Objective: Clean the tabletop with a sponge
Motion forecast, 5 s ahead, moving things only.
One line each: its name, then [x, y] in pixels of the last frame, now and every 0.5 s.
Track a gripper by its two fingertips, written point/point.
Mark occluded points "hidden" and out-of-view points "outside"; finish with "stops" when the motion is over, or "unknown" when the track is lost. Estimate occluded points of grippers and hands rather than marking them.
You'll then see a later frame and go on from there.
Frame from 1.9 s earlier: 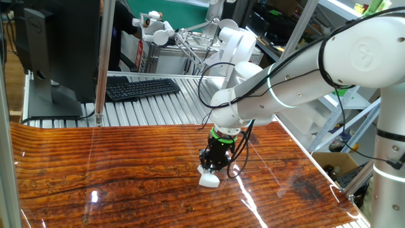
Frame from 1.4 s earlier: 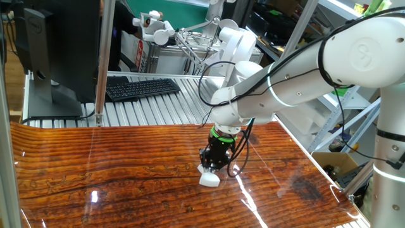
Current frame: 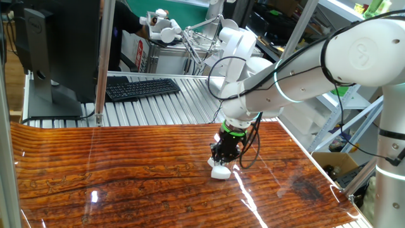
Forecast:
white sponge: [219, 169] [220, 168] [223, 167] [228, 166] [232, 165] [237, 165] [241, 163] [242, 164] [244, 168] [245, 174] [246, 177]
gripper: [216, 167]/[219, 167] [218, 166]/[220, 166] [221, 165]/[224, 165] [226, 164]/[228, 164] [231, 163]/[233, 163] [236, 163]/[238, 163] [238, 162]/[240, 162] [239, 163]/[241, 163] [243, 173]/[246, 173] stops

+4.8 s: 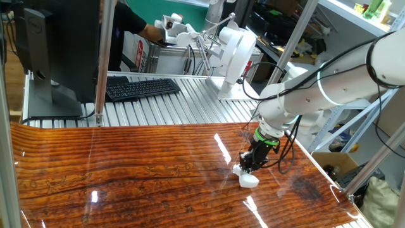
white sponge: [246, 177] [245, 178] [243, 179] [240, 175] [238, 172] [235, 168] [233, 162] [231, 156] [230, 154] stops
gripper: [243, 175]/[245, 175] [241, 176]/[243, 176] [239, 176]/[242, 176] [237, 173]/[240, 173] [235, 170]/[237, 170] [232, 165]/[235, 165] [230, 159]/[232, 159] [228, 155]/[230, 155] [227, 152]/[229, 152] stops

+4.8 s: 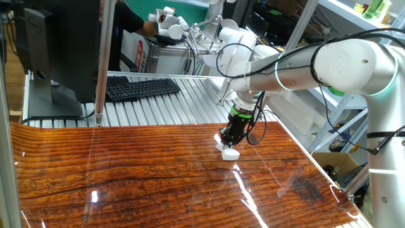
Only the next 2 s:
white sponge: [228, 151] [229, 157] [231, 163] [233, 167] [234, 168]
gripper: [225, 150]/[227, 150] [226, 155]/[228, 155] [228, 162]/[230, 162] [230, 167]/[232, 167] [232, 166]/[234, 166]

